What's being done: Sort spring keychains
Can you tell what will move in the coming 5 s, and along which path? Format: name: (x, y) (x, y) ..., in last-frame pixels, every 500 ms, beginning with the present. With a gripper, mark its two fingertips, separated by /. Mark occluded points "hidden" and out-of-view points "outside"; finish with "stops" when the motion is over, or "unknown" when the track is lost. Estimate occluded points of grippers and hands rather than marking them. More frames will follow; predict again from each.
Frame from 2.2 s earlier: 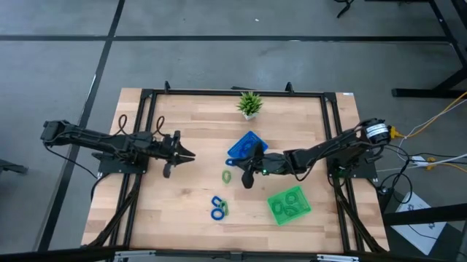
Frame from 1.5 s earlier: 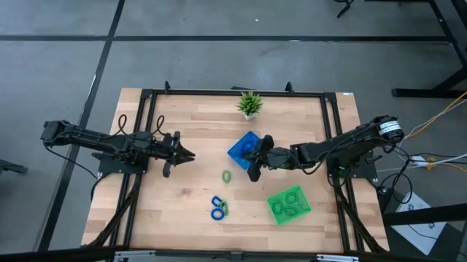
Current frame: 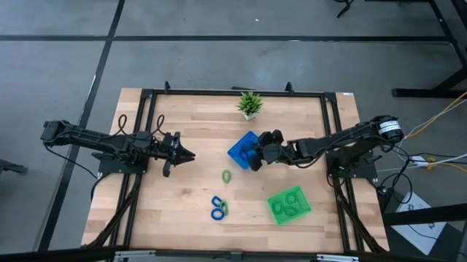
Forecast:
robot's left gripper: (196, 156)/(195, 159) (196, 155)/(195, 158) (196, 153)/(196, 155) (196, 154)/(195, 157) (199, 164)/(199, 167) (211, 173)/(210, 176) (220, 181)/(219, 184) (225, 179)/(224, 182) stops
robot's right gripper: (251, 145)/(251, 144) (251, 144)/(253, 142) (248, 148)/(255, 142) (242, 154)/(248, 147) (242, 160)/(248, 152) stops

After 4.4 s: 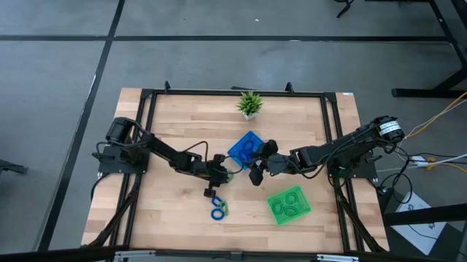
green spring ring: (228, 176) (228, 176) (228, 175) (230, 174) (232, 178) (233, 179) (233, 180) (233, 195) hidden hidden hidden
robot's left gripper: (227, 179)/(227, 182) (227, 181)/(227, 182) (230, 181)/(229, 181) (232, 175)/(232, 176) (233, 181)/(232, 182) (233, 180)/(232, 181) (234, 175)/(233, 181) (223, 171)/(222, 177) (213, 171)/(213, 178) stops
robot's right gripper: (243, 163)/(248, 155) (243, 163)/(248, 155) (242, 164)/(247, 156) (238, 184)/(239, 173) (234, 182)/(235, 171) (233, 180)/(234, 175) (234, 183)/(234, 182) (236, 194)/(236, 193) (246, 230)/(245, 229) (270, 218)/(270, 217) (284, 204)/(284, 203)

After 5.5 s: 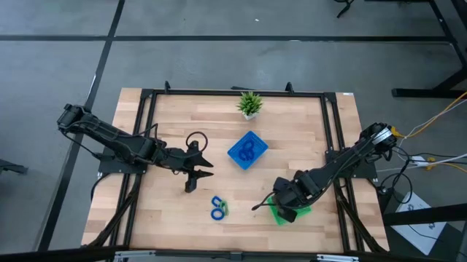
robot's left gripper: (213, 167)/(213, 174) (214, 166)/(214, 173) (214, 165)/(214, 172) (214, 166)/(214, 173) (213, 169)/(213, 176) (212, 175)/(211, 181) (208, 186)/(206, 193) (210, 191)/(208, 198) (213, 192)/(212, 199) (218, 193)/(217, 199) (218, 193)/(217, 200)
robot's right gripper: (289, 201)/(290, 199) (284, 204)/(285, 202) (285, 206)/(287, 202) (284, 207)/(286, 201) (267, 212)/(269, 206) (252, 206)/(252, 199) (241, 203)/(242, 196) (238, 206)/(239, 199) stops

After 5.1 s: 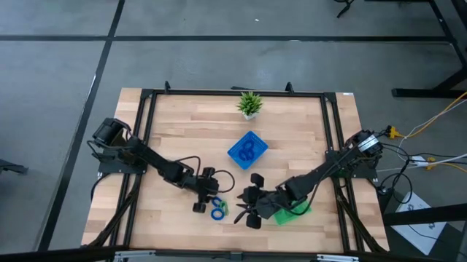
blue spring ring: (217, 202) (216, 202) (216, 201) (215, 198) (214, 188) (215, 178) (217, 169) (218, 171) (222, 175) (229, 177) (233, 173)
blue spring ring: (217, 214) (217, 214) (217, 213) (218, 210) (218, 205) stops
green spring ring: (224, 208) (224, 208) (224, 207) (223, 203) (223, 198) stops
robot's left gripper: (218, 192)/(217, 199) (217, 192)/(215, 198) (217, 193)/(215, 199) (216, 193)/(215, 195) (214, 182)/(214, 182) (214, 164)/(214, 164) (215, 166)/(215, 166) (216, 169)/(217, 169) (218, 174)/(218, 175) (220, 182)/(221, 186) (219, 182)/(220, 191)
robot's right gripper: (237, 204)/(238, 197) (235, 200)/(236, 194) (234, 201)/(235, 194) (234, 201)/(235, 194) (234, 200)/(235, 193) (228, 188)/(230, 181) (222, 179)/(224, 173) (218, 177)/(220, 171) (220, 179)/(220, 178) (224, 182)/(224, 181) (232, 184)/(232, 183)

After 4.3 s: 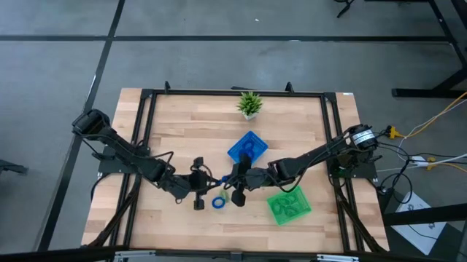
blue spring ring: (227, 178) (231, 174) (235, 170) (239, 166) (242, 160) (246, 155) (247, 151) stops
robot's left gripper: (220, 182)/(220, 184) (219, 178)/(221, 186) (218, 188)/(218, 197) (218, 188)/(218, 198) (218, 187)/(218, 197) (219, 184)/(219, 194) (219, 183)/(220, 193) (218, 183)/(219, 192) (218, 182)/(219, 192) (218, 182)/(219, 192) (216, 188)/(216, 197)
robot's right gripper: (222, 179)/(222, 178) (229, 186)/(229, 185) (232, 180)/(232, 179) (238, 171)/(239, 170) (249, 155)/(250, 155) (253, 146)/(254, 146) (253, 145)/(254, 144) (253, 148)/(253, 147) (251, 152)/(252, 150) (249, 154)/(251, 151) (235, 173)/(236, 171)

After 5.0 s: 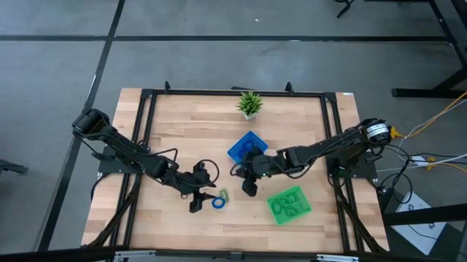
blue spring ring: (218, 202) (218, 202) (217, 201) (217, 199) (219, 193) (222, 176) (224, 173) (228, 171) (229, 170) (232, 171) (237, 171)
robot's left gripper: (216, 188)/(216, 197) (215, 193)/(215, 202) (217, 191)/(218, 199) (217, 194)/(217, 195) (219, 191)/(219, 191) (220, 173)/(220, 173) (223, 169)/(223, 169) (227, 166)/(227, 167) (227, 166)/(227, 168) (226, 163)/(228, 170) (223, 161)/(227, 170)
robot's right gripper: (235, 173)/(236, 171) (237, 189)/(238, 186) (238, 190)/(238, 187) (238, 190)/(238, 187) (238, 190)/(238, 187) (234, 187)/(235, 183) (230, 178)/(235, 167) (230, 176)/(233, 168) (233, 173)/(233, 172) (235, 173)/(235, 172) (237, 173)/(237, 172)

